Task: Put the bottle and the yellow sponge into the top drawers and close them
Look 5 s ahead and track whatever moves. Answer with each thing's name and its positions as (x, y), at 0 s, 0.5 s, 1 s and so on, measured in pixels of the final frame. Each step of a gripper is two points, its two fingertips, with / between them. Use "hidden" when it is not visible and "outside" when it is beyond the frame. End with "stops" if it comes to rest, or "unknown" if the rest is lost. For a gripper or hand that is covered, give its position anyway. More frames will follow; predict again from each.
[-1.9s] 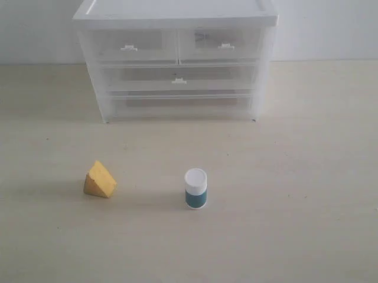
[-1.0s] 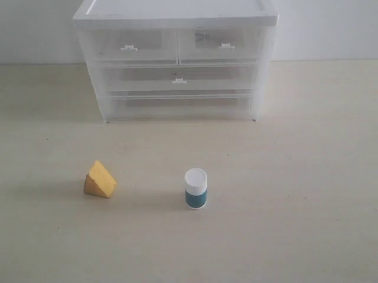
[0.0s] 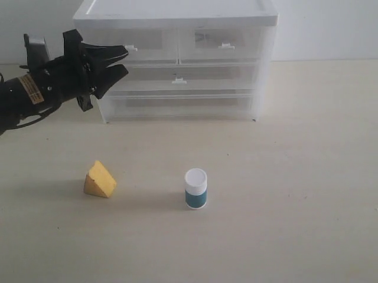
yellow wedge sponge: (100, 180) (100, 180) (100, 180) (100, 180) (100, 180) (100, 180) (100, 180) (100, 180) (104, 149) (110, 110) (115, 72)
small clear plastic drawer: (133, 44) (133, 44) (132, 53) (122, 73) (123, 81) (124, 84) stops
left gripper: (127, 51)/(127, 71) (126, 41)/(126, 55) (127, 61)/(129, 71) (119, 94)/(120, 102) (134, 128)/(134, 136) (127, 142)/(129, 152) outside outside outside outside outside
right gripper: outside outside outside outside outside (356, 152)/(363, 202) (252, 156)/(245, 204) (103, 164)/(75, 210) (106, 134)/(86, 177) (112, 94)/(102, 132) (118, 54)/(118, 87)

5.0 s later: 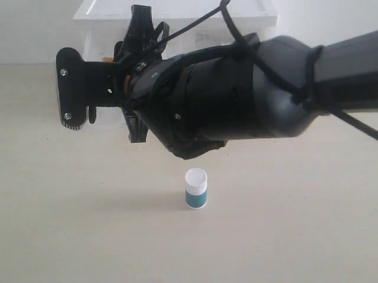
yellow wedge sponge: (115, 72) (108, 97) (118, 116) (121, 117) (121, 117) (121, 117) (121, 117) hidden hidden (121, 117) (121, 117)
right gripper: (118, 54)/(118, 87) (117, 50)/(117, 112) (121, 71)/(92, 109) (124, 88)/(100, 130) (126, 88)/(103, 129) (128, 88)/(106, 128) (130, 88)/(109, 127) (130, 95)/(112, 131) (129, 94)/(111, 129) (130, 83)/(117, 118) (137, 74)/(120, 109)

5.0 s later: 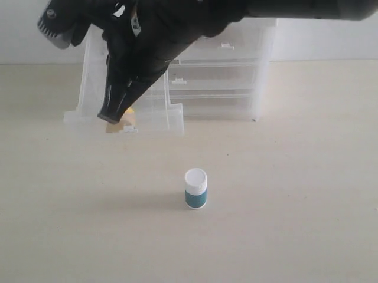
yellow wedge sponge: (121, 117) hidden hidden hidden (118, 117) (115, 115) (116, 111) (134, 96) (145, 79) (131, 74) (122, 75)
right gripper: (137, 74)/(120, 109) (124, 91)/(112, 130) (122, 90)/(112, 128) (120, 89)/(111, 127) (118, 88)/(111, 125) (118, 84)/(100, 114) (122, 79)/(97, 102) (143, 74)/(124, 93) (158, 62)/(144, 76) (143, 56)/(127, 68) (132, 58)/(115, 72)

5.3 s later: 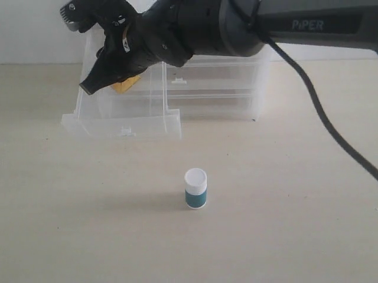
yellow wedge sponge: (125, 79) hidden hidden (115, 79) (114, 86) (112, 97) (112, 101) (121, 75) (129, 50) (131, 43) (131, 43)
small clear plastic drawer: (123, 91) (123, 91) (123, 91) (123, 91) (122, 89) (121, 85) (120, 78) (126, 63) (132, 48) (133, 44) (133, 44)
right gripper: (135, 64)/(118, 81) (118, 47)/(100, 68) (117, 48)/(97, 64) (116, 50)/(95, 60) (117, 59)/(96, 72) (119, 74)/(99, 94) (121, 85)/(102, 112) outside outside outside (234, 40)/(237, 60)

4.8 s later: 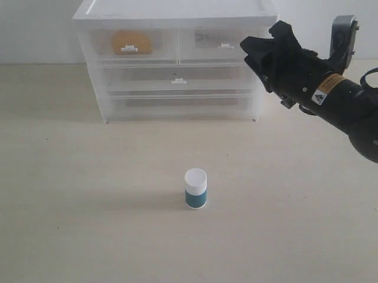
white bottle with teal label: (196, 189) (196, 189) (196, 189) (196, 189) (196, 189) (193, 198) (190, 209) hidden hidden hidden hidden
small clear plastic drawer: (220, 42) (220, 42) (227, 52) (234, 76) (233, 85) stops
right gripper: (242, 43)/(246, 59) (221, 35)/(222, 62) (225, 58)/(225, 69) (233, 106)/(235, 113) (224, 161)/(202, 185) (210, 177)/(188, 204) (195, 184)/(180, 210) (201, 150)/(192, 175) (213, 106)/(209, 130) (224, 73)/(224, 96) (229, 60)/(231, 88)

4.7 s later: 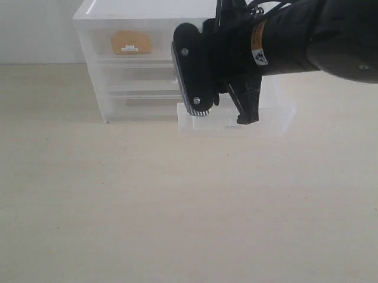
white bottle with teal label: hidden hidden (239, 80) (232, 106) (231, 110) (224, 84) hidden hidden (223, 74) hidden hidden
small clear plastic drawer: (233, 87) (233, 87) (233, 87) (233, 87) (232, 85) (228, 70) hidden (223, 63) (223, 61) (223, 58) (223, 55)
right gripper: (227, 65)/(229, 87) (230, 58)/(231, 89) (233, 51)/(234, 91) (240, 60)/(230, 98) (242, 96)/(228, 132) (233, 66)/(221, 96) (189, 55)/(174, 82) (234, 70)/(225, 100) (254, 54)/(243, 81) (251, 48)/(240, 74) (248, 44)/(236, 68)

